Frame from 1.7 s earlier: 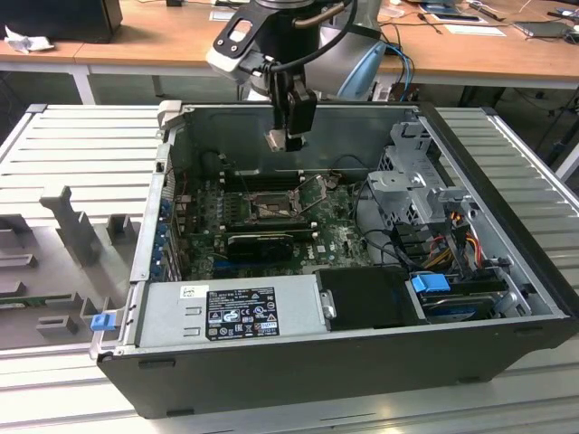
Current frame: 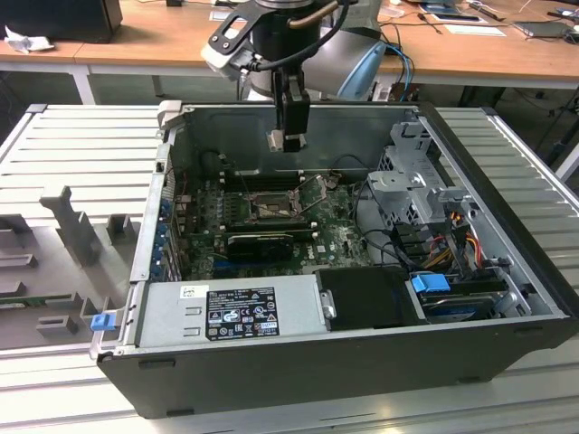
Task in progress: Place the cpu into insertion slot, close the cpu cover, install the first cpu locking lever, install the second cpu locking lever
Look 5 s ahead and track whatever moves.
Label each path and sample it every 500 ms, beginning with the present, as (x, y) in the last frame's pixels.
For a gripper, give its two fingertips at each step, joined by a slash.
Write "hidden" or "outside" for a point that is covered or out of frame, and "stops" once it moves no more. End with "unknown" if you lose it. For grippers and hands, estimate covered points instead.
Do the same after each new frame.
silver cpu chip: (287, 139) (287, 140) (288, 141) (287, 144) (287, 147) (286, 150) (285, 153) (283, 155) (281, 158) (278, 162) (275, 165)
gripper: (291, 152)/(285, 133) (290, 152)/(286, 133) (290, 153)/(287, 134) (289, 154)/(288, 135) (288, 157)/(289, 138) (288, 162)/(288, 143) (287, 165)/(287, 146) (285, 168)/(284, 149) (283, 171)/(282, 151) (279, 175)/(279, 156) (276, 178)/(276, 159)

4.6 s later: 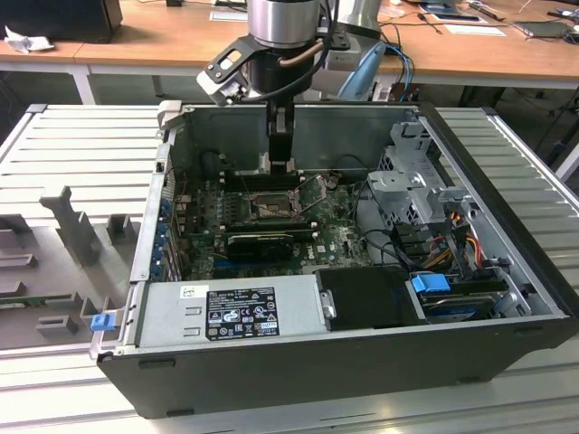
silver cpu chip: (277, 163) (274, 165) (273, 167) (272, 168) (272, 169) (271, 170) (270, 172) (269, 175) (269, 178) (269, 184) (269, 185)
gripper: (278, 176)/(278, 157) (276, 178)/(276, 159) (275, 180)/(275, 161) (274, 181)/(274, 162) (273, 182)/(273, 162) (272, 183)/(273, 164) (271, 185)/(272, 166) (270, 187)/(270, 168) (270, 191)/(270, 172) (270, 196)/(270, 177) (270, 199)/(270, 180)

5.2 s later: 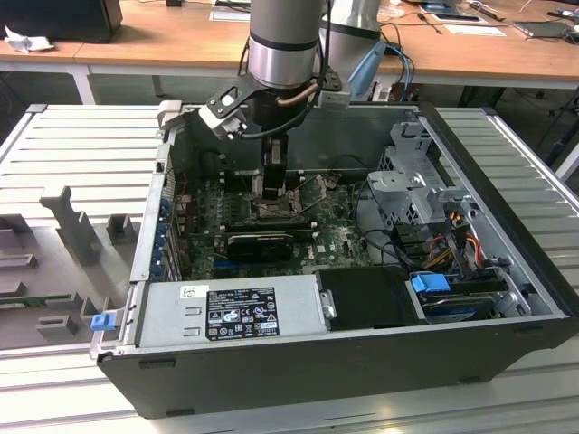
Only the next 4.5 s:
silver cpu chip: (269, 186) (269, 187) (269, 189) (270, 190) (271, 191) (272, 193) (272, 195) (273, 196) stops
gripper: (270, 199)/(269, 180) (270, 200)/(269, 181) (270, 201)/(269, 182) (270, 202)/(269, 183) (271, 203)/(270, 184) (272, 202)/(270, 184) (273, 204)/(271, 186) (273, 207)/(271, 189) stops

